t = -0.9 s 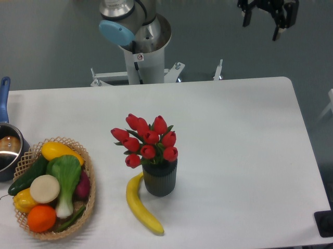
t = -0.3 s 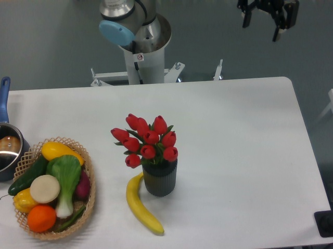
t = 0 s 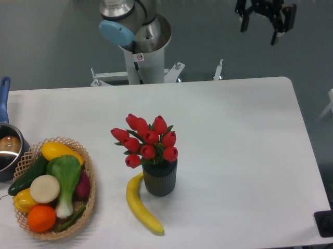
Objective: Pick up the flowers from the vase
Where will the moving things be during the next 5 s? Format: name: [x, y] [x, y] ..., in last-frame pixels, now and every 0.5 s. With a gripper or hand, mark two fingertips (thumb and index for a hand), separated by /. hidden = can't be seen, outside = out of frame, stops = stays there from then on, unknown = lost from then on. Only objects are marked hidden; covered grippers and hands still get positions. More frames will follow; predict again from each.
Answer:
gripper: [273, 42]/[244, 31] [271, 50]/[239, 41] [262, 60]/[228, 52] [256, 73]/[221, 65] [239, 87]/[206, 77] [229, 95]/[199, 84] [209, 102]/[182, 89] [192, 110]/[165, 94] [189, 112]/[162, 96] [179, 125]/[155, 108] [182, 139]/[157, 119]

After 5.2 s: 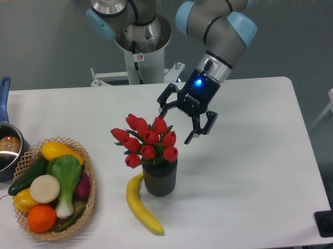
red tulip bouquet: [147, 142] [147, 143] [146, 143] [146, 145] [147, 149] [151, 137] [156, 122] [167, 113] [180, 111] [210, 103] [249, 91]
dark ribbed vase: [160, 175] [160, 175] [159, 172] [159, 172] [160, 172] [161, 171] [167, 167] [187, 156] [199, 139] [184, 140] [158, 151]
human hand: outside outside outside outside outside outside outside outside [131, 199]/[140, 189] [134, 191]/[149, 174] [138, 179]/[161, 152]
gripper: [185, 142]/[159, 122] [179, 155]/[154, 135] [167, 160]/[144, 139] [163, 163]/[143, 144] [161, 159]/[151, 150] [165, 147]/[153, 138] [171, 130]/[157, 122] [189, 113]/[173, 107] [189, 112]/[175, 108] [225, 105]/[210, 102] [265, 88]/[250, 87]

